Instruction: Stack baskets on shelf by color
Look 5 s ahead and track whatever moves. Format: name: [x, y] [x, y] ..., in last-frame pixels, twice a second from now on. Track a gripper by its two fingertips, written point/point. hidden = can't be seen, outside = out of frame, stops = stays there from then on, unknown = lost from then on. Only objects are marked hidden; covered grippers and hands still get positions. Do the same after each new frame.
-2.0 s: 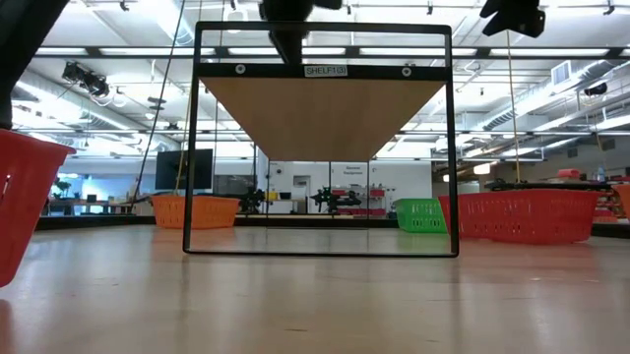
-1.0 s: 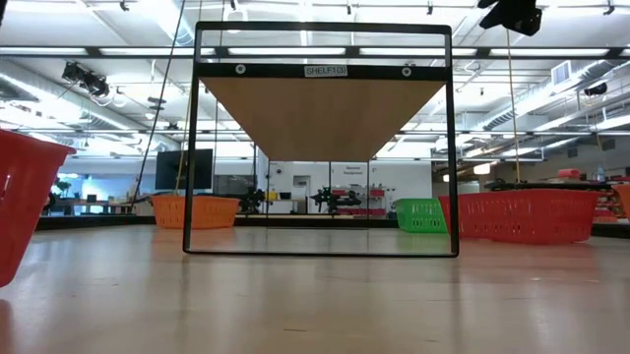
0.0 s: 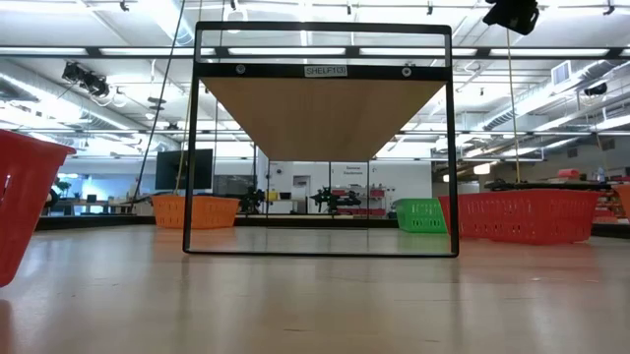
red plastic basket: [24, 205] [24, 205] [24, 205] [36, 190] [28, 94] [55, 3] [153, 4] [232, 11] [286, 25] [328, 37] [321, 42]
robot's left gripper: outside outside outside outside outside outside outside outside [299, 10]/[299, 9] [325, 29]/[325, 29] [312, 47]/[312, 46]
robot's right gripper: [486, 3]/[483, 24] [500, 0]/[496, 23] [500, 0]/[496, 23] [501, 0]/[496, 23] outside/[494, 21] outside/[474, 7] outside/[465, 0] [456, 8]/[459, 24] [452, 14]/[457, 30] stops

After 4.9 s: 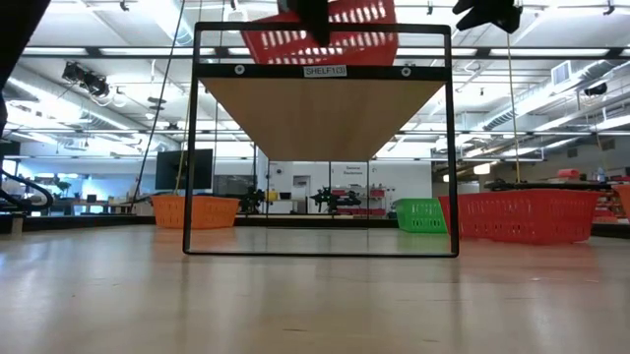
robot's left gripper: [319, 44]/[319, 43] [313, 48]/[313, 42] [307, 42]/[308, 31] outside outside outside outside outside outside outside outside
robot's right gripper: [452, 15]/[455, 30] [452, 15]/[455, 30] [452, 15]/[455, 30] [452, 15]/[455, 30] [453, 15]/[455, 30] [457, 27]/[460, 42] [456, 41]/[459, 54] [484, 83]/[494, 95] [498, 93]/[508, 104] [534, 138]/[549, 146] [536, 153]/[552, 160]

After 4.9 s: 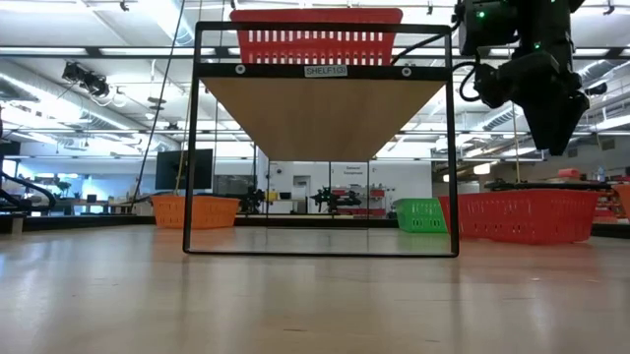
red plastic basket: [519, 216] [519, 216] [522, 216] [526, 216] [506, 169] [452, 96] [391, 19] [357, 7] [330, 11] [319, 24] [311, 40]
robot's right gripper: [539, 152]/[555, 159] [513, 165]/[530, 167] [527, 203]/[544, 206] [544, 219]/[548, 219] [530, 179]/[531, 180] [484, 68]/[485, 69] [400, 12]/[400, 13] outside [333, 22]/[332, 23] [335, 26]/[335, 30] [332, 20]/[332, 32]

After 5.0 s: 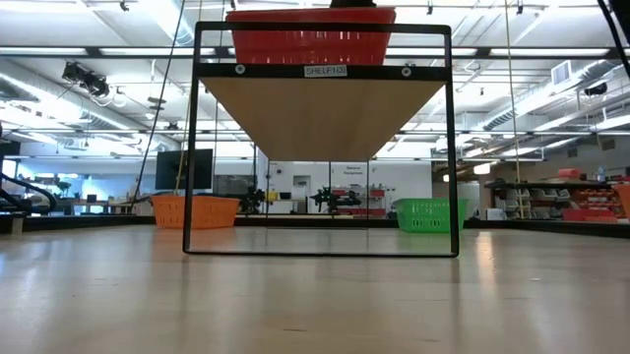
red plastic basket: [311, 40] [311, 40] [304, 32] [313, 29] [321, 25] [317, 26] stops
robot's right gripper: [332, 20]/[332, 32] [332, 25]/[332, 30] [329, 22]/[329, 23] [325, 1]/[325, 2] [341, 43]/[341, 47] [332, 33]/[332, 46] [364, 15]/[364, 31] [429, 29]/[429, 41] [441, 101]/[444, 106] [453, 136]/[450, 138] [433, 141]/[436, 145]

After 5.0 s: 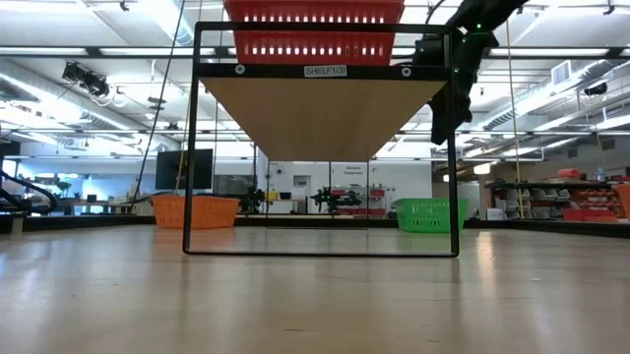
green plastic basket: hidden hidden hidden hidden hidden hidden hidden [80, 51] [211, 37] [261, 50] hidden
robot's left gripper: outside outside outside outside outside outside outside [4, 26]/[4, 26] [218, 36]/[218, 36] [277, 56]/[277, 56] [313, 64]/[313, 64]
robot's right gripper: [433, 141]/[436, 145] [415, 133]/[420, 138] [400, 97]/[402, 105] [406, 47]/[406, 56] [411, 44]/[412, 54] [408, 39]/[410, 50] [406, 33]/[408, 45] [406, 33]/[407, 44] [406, 33]/[407, 45] [401, 37]/[404, 48] [401, 39]/[405, 50]

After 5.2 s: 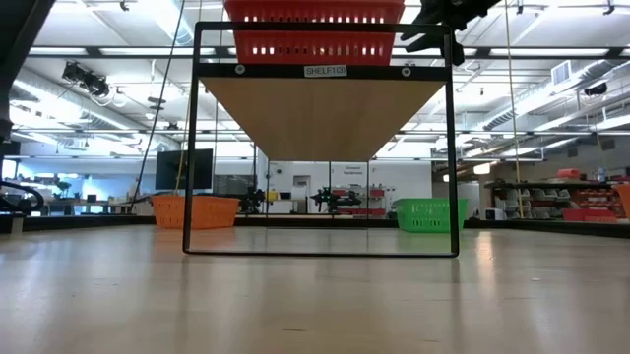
robot's left gripper: [317, 75]/[317, 75] [312, 88]/[312, 87] [312, 90]/[312, 88] [315, 88]/[315, 88] [316, 88]/[317, 87] [318, 88]/[318, 86] [298, 74]/[299, 71] [234, 118]/[243, 113] [212, 166]/[230, 159] [213, 179]/[232, 178] [210, 196]/[227, 196]
robot's right gripper: [401, 39]/[405, 50] [401, 39]/[405, 50] [401, 38]/[405, 49] [401, 37]/[405, 48] [401, 37]/[405, 49] [402, 37]/[405, 49] [418, 57]/[421, 67] stops

